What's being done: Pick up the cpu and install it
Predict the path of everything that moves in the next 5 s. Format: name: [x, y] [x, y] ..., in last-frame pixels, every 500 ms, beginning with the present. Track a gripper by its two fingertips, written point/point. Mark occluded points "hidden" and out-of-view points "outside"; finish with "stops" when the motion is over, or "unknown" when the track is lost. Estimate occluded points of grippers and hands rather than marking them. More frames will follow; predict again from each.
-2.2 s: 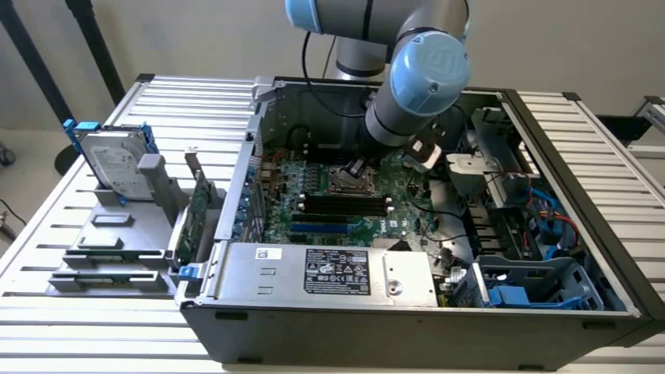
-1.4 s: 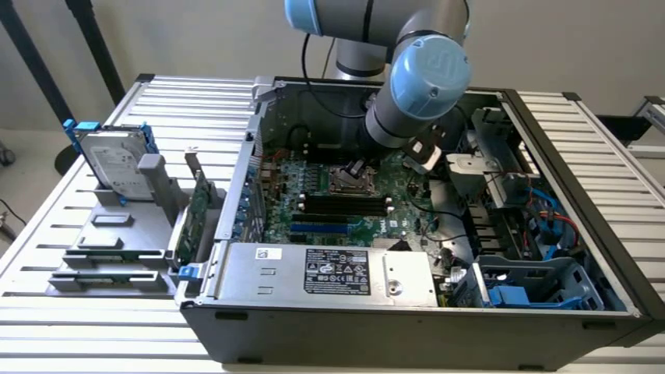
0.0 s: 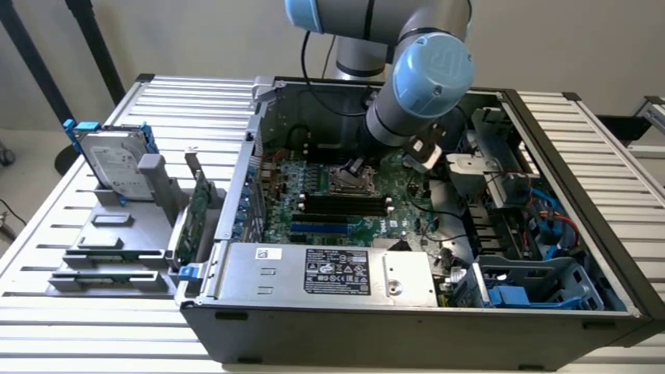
gripper: [359, 163]/[360, 163] [356, 162]/[356, 162] [349, 162]/[350, 161] [346, 161]/[346, 160] [342, 159]/[342, 159] [338, 158]/[339, 158] stops

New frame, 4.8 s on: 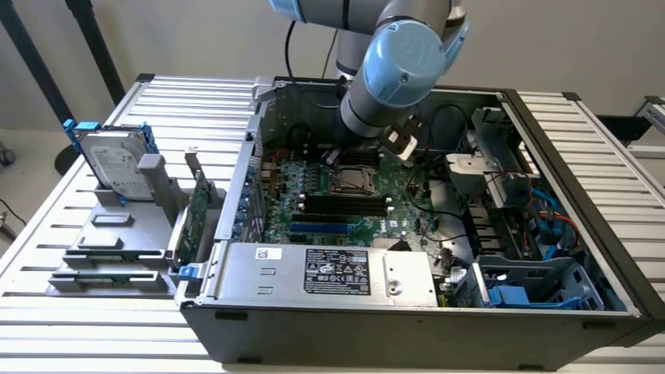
gripper: [338, 155]/[338, 155] [338, 154]/[338, 153] [337, 156]/[338, 156] [338, 160]/[338, 160] [339, 162]/[339, 162] [340, 167]/[340, 167] [341, 172]/[341, 172] [340, 174]/[340, 174] [337, 176]/[337, 175] [336, 179]/[336, 178] [333, 181]/[333, 181]

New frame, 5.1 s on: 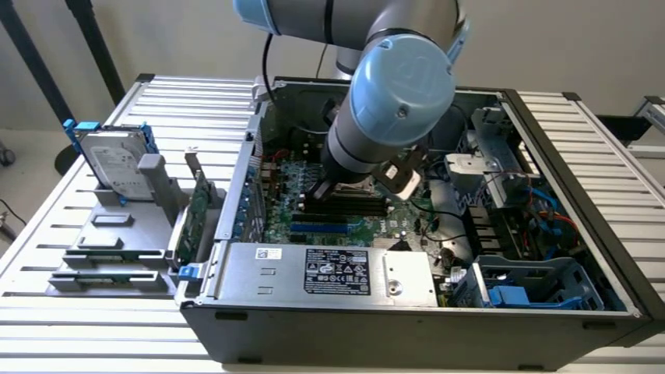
gripper: [332, 182]/[332, 181] [330, 184]/[330, 184] [328, 187]/[328, 187] [328, 188]/[328, 188] [327, 189]/[327, 189] stops

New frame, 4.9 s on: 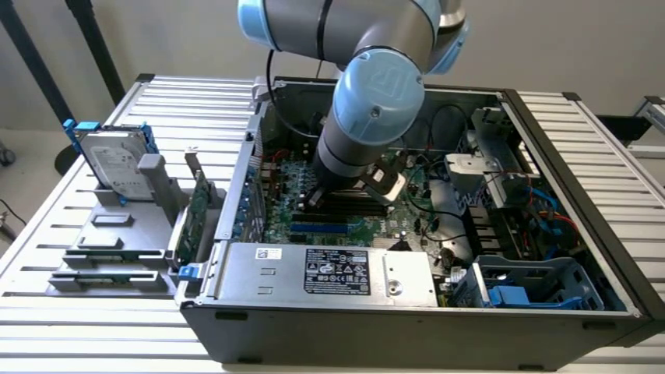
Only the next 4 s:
gripper: [326, 193]/[326, 193] [326, 193]/[326, 193] [326, 191]/[326, 191] [324, 189]/[324, 188] [319, 188]/[320, 187] [315, 186]/[316, 186] [311, 183]/[312, 183] stops

